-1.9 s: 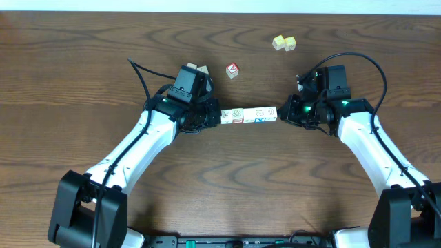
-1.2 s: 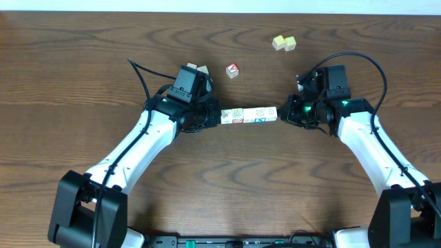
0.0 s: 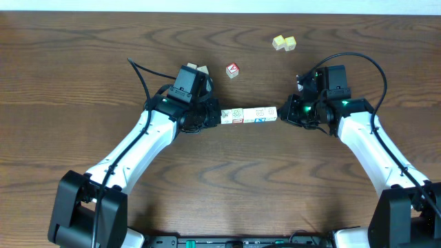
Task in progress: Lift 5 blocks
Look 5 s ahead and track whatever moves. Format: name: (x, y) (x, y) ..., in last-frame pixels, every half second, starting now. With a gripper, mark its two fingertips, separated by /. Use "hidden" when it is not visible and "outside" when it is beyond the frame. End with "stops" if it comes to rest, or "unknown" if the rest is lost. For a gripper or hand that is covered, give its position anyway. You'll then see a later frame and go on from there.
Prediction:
white picture block: (227, 116) (227, 116) (227, 116) (227, 116) (227, 116) (227, 116) (227, 116) (227, 116) (227, 120) (228, 123) (230, 128)
block with red letter U: (238, 116) (238, 116) (238, 116) (238, 116) (238, 116) (238, 116) (238, 116) (238, 116) (238, 119) (239, 123) (241, 128)
white picture block: (249, 115) (249, 115) (249, 115) (249, 115) (249, 115) (249, 115) (249, 115) (249, 116) (249, 118) (249, 123) (251, 127)
block with blue letter X: (260, 114) (260, 114) (260, 114) (260, 114) (260, 114) (260, 114) (260, 115) (260, 116) (260, 117) (260, 123) (261, 126)
white picture block: (271, 114) (271, 114) (271, 114) (271, 114) (271, 114) (271, 114) (271, 114) (271, 115) (271, 117) (270, 124) (272, 126)
robot's left gripper: (219, 117)/(220, 117) (219, 117)/(220, 117) (219, 117)/(220, 117) (219, 117)/(220, 117) (219, 117)/(220, 117) (219, 117)/(220, 117) (219, 117)/(220, 116) (219, 116)/(220, 116) (219, 120)/(220, 120) (220, 120)/(221, 120) (224, 128)/(224, 128)

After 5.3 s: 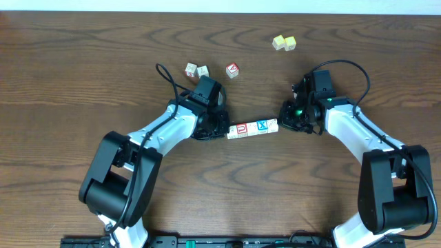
robot's left gripper: (225, 132)/(226, 132) (224, 132)/(225, 131) (224, 131)/(225, 131) (224, 128)/(225, 128) (222, 131)/(223, 131) (210, 130)/(214, 130) (161, 117)/(185, 109) (146, 128)/(173, 118) stops
robot's right gripper: (277, 121)/(277, 121) (276, 126)/(276, 126) (276, 126)/(276, 126) (276, 128)/(276, 128) (276, 129)/(276, 129) (285, 133)/(288, 134) (288, 128)/(310, 137) (284, 143)/(318, 150) (282, 154)/(317, 160) (283, 156)/(318, 162) (282, 146)/(317, 151)

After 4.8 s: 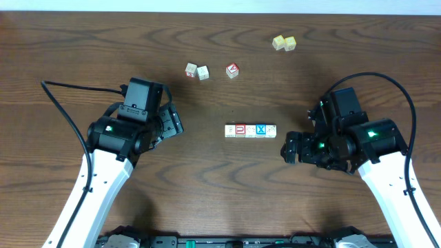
robot's left gripper: (146, 128)/(173, 118) (146, 128)/(173, 118) (146, 128)/(173, 118) (146, 128)/(173, 118) (146, 128)/(173, 118) (146, 128)/(173, 118) (146, 128)/(173, 118) (145, 131)/(173, 121) (142, 139)/(170, 136) (123, 152)/(152, 152) (125, 142)/(154, 144)
robot's right gripper: (282, 153)/(317, 158) (289, 130)/(323, 133) (309, 137)/(342, 139) (316, 141)/(349, 140) stops

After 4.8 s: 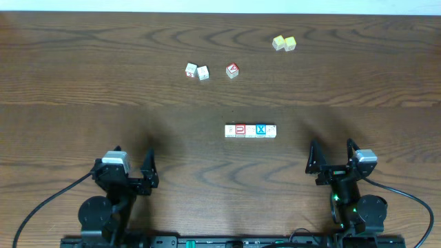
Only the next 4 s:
robot's left gripper: (121, 148)/(150, 148) (127, 135)/(156, 139) (129, 140)/(157, 142) stops

